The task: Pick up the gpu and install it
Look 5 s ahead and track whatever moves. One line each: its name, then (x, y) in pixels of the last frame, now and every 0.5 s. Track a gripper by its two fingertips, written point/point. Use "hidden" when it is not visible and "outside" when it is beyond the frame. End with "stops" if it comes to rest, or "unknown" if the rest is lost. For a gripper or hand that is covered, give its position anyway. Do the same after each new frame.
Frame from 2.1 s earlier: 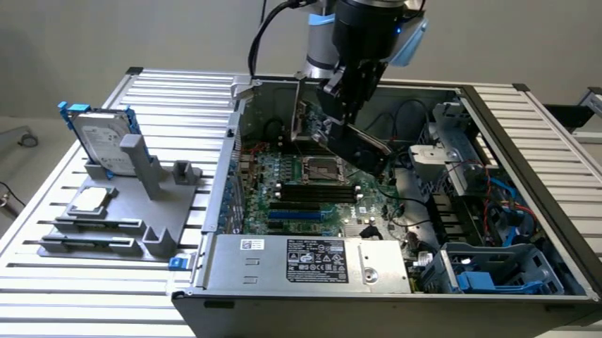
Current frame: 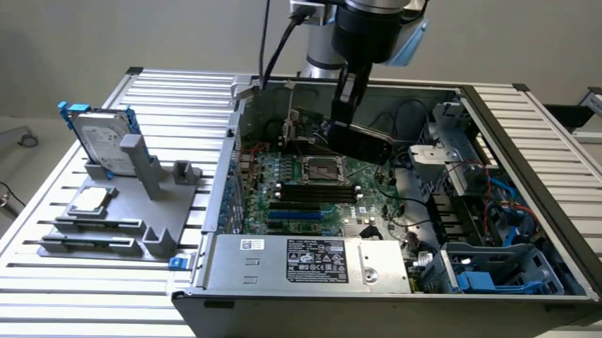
black graphics card: (340, 137) (339, 137) (339, 137) (339, 139) (338, 142) (334, 147) (329, 155) (324, 163) (317, 169) (309, 175) (308, 180)
gripper: (341, 126)/(339, 133) (340, 127)/(339, 134) (340, 128)/(340, 135) (339, 129)/(340, 136) (339, 132)/(340, 139) (337, 138)/(339, 146) (332, 146)/(334, 154) (324, 153)/(325, 161) (317, 159)/(318, 167) (310, 165)/(311, 173) (309, 170)/(310, 178)

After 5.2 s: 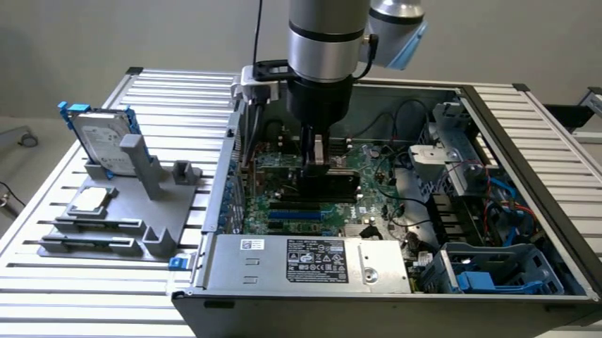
black graphics card: (307, 182) (306, 184) (304, 187) (303, 190) (301, 192) (300, 193) (299, 195) (297, 196) stops
gripper: (308, 172)/(309, 180) (308, 173)/(309, 182) (306, 176)/(307, 184) (303, 179)/(304, 187) (301, 182)/(302, 190) (301, 183)/(302, 192) (301, 185)/(301, 194) (299, 187)/(300, 195) stops

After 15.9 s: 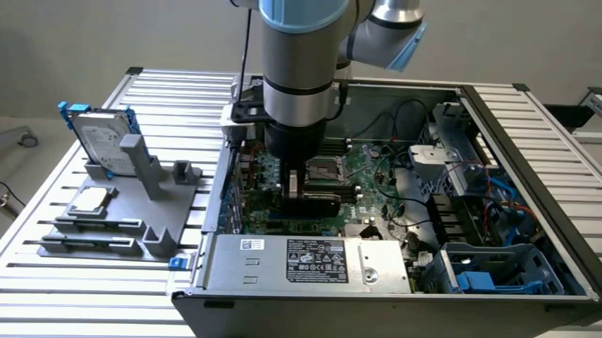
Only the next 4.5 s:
gripper: (290, 197)/(291, 205) (290, 197)/(291, 205) (290, 193)/(291, 207) (290, 184)/(291, 200) (291, 176)/(291, 192) (291, 175)/(291, 186) (291, 180)/(291, 181) stops

